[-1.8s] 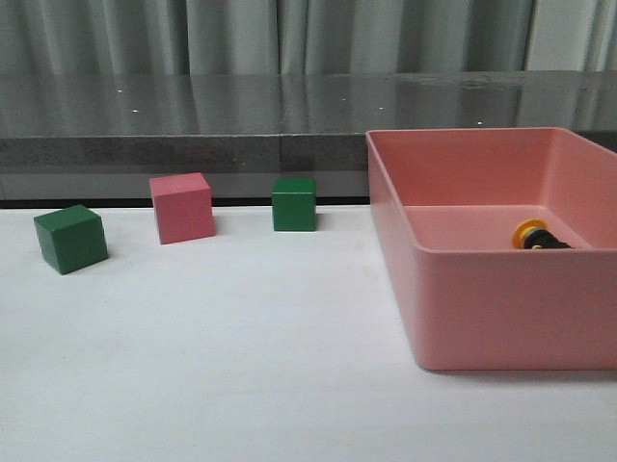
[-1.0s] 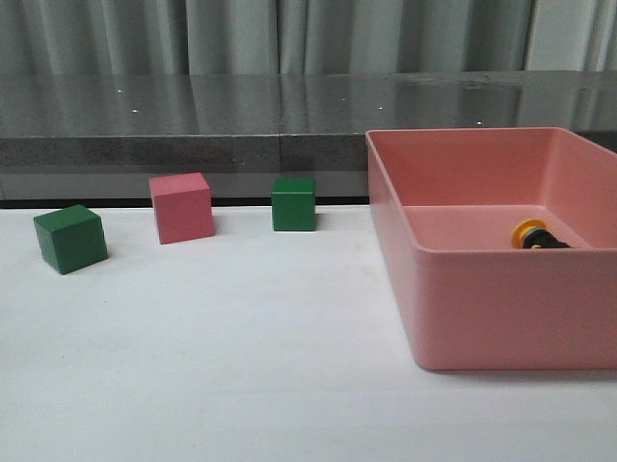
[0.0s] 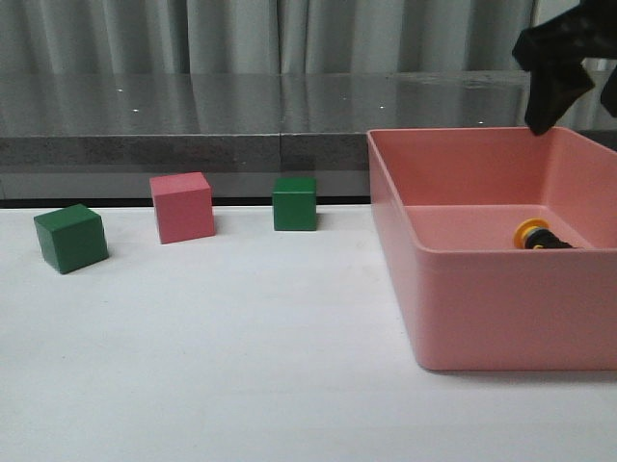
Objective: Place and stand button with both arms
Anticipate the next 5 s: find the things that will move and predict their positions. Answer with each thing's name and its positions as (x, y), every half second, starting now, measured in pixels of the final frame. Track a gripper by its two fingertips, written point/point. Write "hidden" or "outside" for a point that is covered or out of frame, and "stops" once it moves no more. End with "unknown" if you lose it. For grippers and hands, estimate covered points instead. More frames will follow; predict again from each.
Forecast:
yellow push button: (548, 243) (548, 243) (548, 243) (516, 214) (364, 114) (268, 214) (210, 285) (209, 291) stops
robot's right gripper: (539, 125)/(601, 114) (521, 218)/(586, 204) (517, 277)/(573, 263) (536, 250)/(572, 241) (329, 125)/(349, 111) (221, 271)/(229, 246) (217, 296)/(228, 260) (238, 157)/(245, 149) outside outside outside

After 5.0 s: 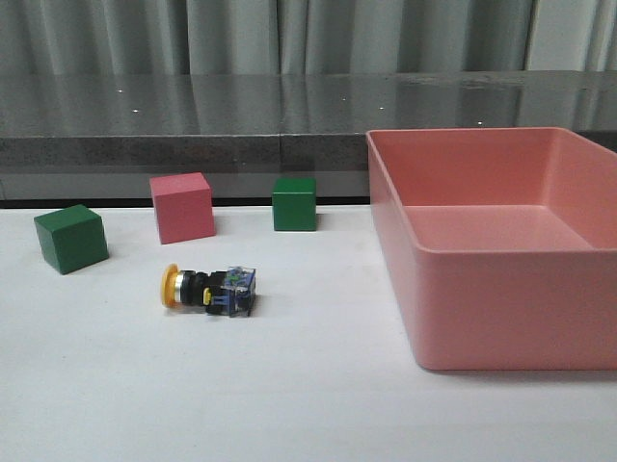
yellow push button: (209, 291) (209, 291) (209, 291) (209, 291) (209, 291) (209, 291) (209, 291) (209, 291) (201, 234) (174, 236) (144, 256)
robot's left gripper: outside outside outside (10, 62)/(10, 62) (122, 119)/(133, 147) (165, 171)/(170, 204) (198, 235)/(201, 264) (195, 284)/(192, 319) (189, 258)/(189, 275) (122, 149)/(116, 168) (127, 186)/(111, 211)

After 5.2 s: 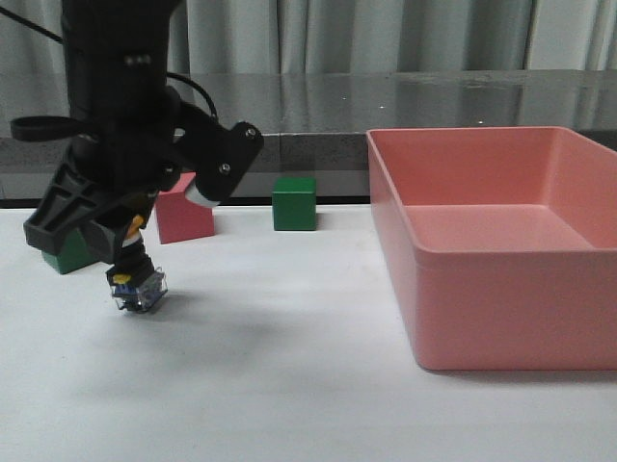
robot's left gripper: (131, 227)/(110, 250) (135, 236)/(112, 261) (157, 229)/(118, 273) (68, 141)/(51, 178) outside outside stops

